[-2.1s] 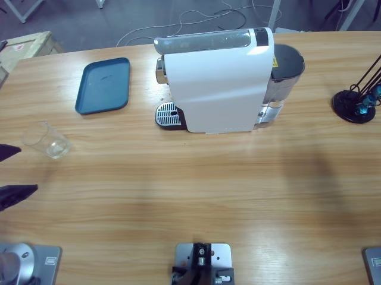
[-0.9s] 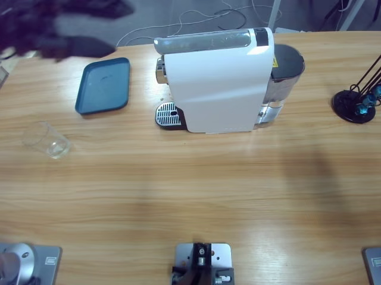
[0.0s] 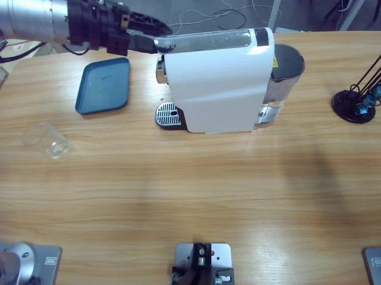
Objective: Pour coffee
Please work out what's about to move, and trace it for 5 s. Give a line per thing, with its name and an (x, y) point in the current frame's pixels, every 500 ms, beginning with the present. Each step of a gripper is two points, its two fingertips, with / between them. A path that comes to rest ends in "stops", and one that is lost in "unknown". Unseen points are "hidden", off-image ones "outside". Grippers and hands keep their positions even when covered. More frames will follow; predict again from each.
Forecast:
silver coffee machine lever: (202, 41) (204, 31) (239, 20) (246, 18) stops
blue coffee capsule: hidden hidden hidden hidden hidden hidden hidden hidden hidden (305, 23) (173, 26)
left gripper: (173, 31)/(169, 48) (168, 17)/(167, 24) (123, 58)/(136, 69) (90, 99)/(114, 121) (78, 110)/(109, 138) (77, 117)/(110, 146) (78, 120)/(110, 149) (78, 122)/(110, 150) (74, 120)/(105, 148) (67, 118)/(98, 148) (57, 119)/(87, 149)
right gripper: outside outside outside outside outside outside outside outside outside (303, 32)/(311, 19) (177, 38)/(178, 23)

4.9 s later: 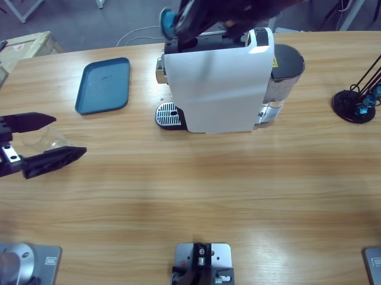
silver coffee machine lever: (246, 18) (246, 18) (246, 18) (246, 18) (246, 18) (243, 19) (227, 28) (212, 36) (202, 41) stops
blue coffee capsule: (171, 24) (180, 36) (183, 40) hidden hidden hidden hidden hidden hidden hidden hidden
left gripper: (57, 119)/(87, 149) (58, 121)/(89, 151) (60, 123)/(90, 153) (60, 123)/(90, 154) (61, 122)/(91, 154) (62, 122)/(91, 154) (60, 123)/(89, 154) (58, 123)/(87, 154) (42, 134)/(74, 151) (18, 155)/(52, 143) (40, 150)/(58, 144)
right gripper: (176, 36)/(177, 20) (180, 47)/(183, 33) (182, 48)/(185, 36) outside outside outside outside outside (218, 66)/(222, 60) (321, 100)/(330, 97) (345, 112)/(353, 109)

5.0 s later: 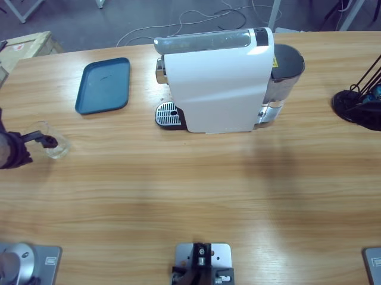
clear glass cup: (47, 140) (50, 138) (59, 132) (69, 126) (130, 102) (153, 102) (160, 102) stops
left gripper: (40, 150)/(58, 144) (49, 142)/(65, 133) (54, 132)/(75, 130) (58, 121)/(86, 129) (132, 87)/(143, 116) (155, 88)/(164, 113) (160, 88)/(169, 115) (144, 89)/(157, 120) (90, 83)/(113, 113) (77, 103)/(100, 133) (76, 112)/(98, 141)
right gripper: (345, 112)/(353, 109) (345, 114)/(353, 111) (347, 116)/(355, 113) (349, 117)/(357, 114) outside outside outside outside outside (266, 5)/(268, 2) (263, 12)/(265, 9)

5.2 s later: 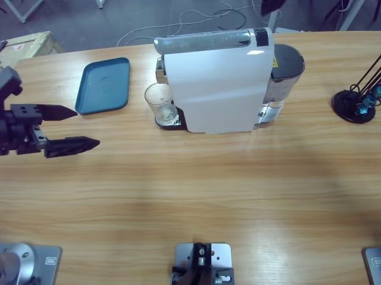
right gripper: (261, 17)/(263, 13) (260, 22)/(261, 18) (255, 26)/(257, 22) (250, 29)/(252, 26) (245, 33)/(247, 29) (254, 12)/(256, 9) (257, 24)/(258, 21) (260, 27)/(262, 24) (259, 29)/(261, 26) (251, 37)/(253, 33) (244, 44)/(245, 39)

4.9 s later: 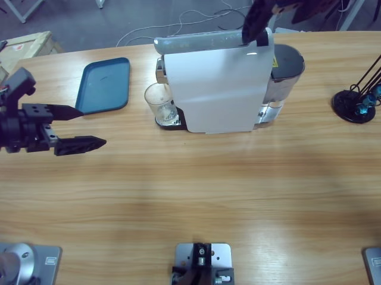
left gripper: (85, 114)/(107, 141) (85, 114)/(107, 141) (85, 115)/(108, 142) (85, 115)/(108, 142) (86, 115)/(108, 143) (87, 118)/(109, 147) (88, 120)/(109, 149) (88, 121)/(109, 150) (87, 120)/(108, 149) (87, 108)/(109, 139) (99, 78)/(120, 109)
right gripper: (243, 44)/(245, 39) (244, 43)/(246, 39) (246, 42)/(248, 37) (269, 58)/(273, 53) (295, 75)/(299, 70) (322, 113)/(340, 101) (322, 114)/(357, 90) (321, 117)/(364, 87) (318, 122)/(361, 90) (317, 127)/(358, 95) (316, 133)/(357, 100)

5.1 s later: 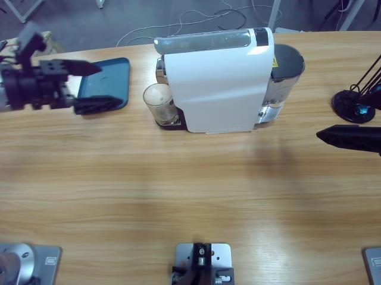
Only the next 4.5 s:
clear glass cup: (161, 104) (161, 104) (161, 104) (161, 104) (151, 99) (125, 86) (100, 73) (95, 71) stops
left gripper: (102, 69)/(123, 102) (138, 77)/(151, 109) (153, 82)/(166, 111) (161, 81)/(173, 109) (152, 81)/(163, 102) (126, 71)/(138, 84) (100, 62)/(112, 67) (88, 61)/(102, 64) (64, 86)/(84, 91) (57, 133)/(82, 156)
right gripper: (316, 134)/(356, 101) (310, 140)/(351, 106) (305, 143)/(347, 110) (303, 145)/(345, 111) (303, 144)/(345, 111) (303, 143)/(345, 110) (302, 142)/(344, 109) (302, 138)/(345, 106) (316, 138)/(358, 106) (338, 142)/(380, 110)

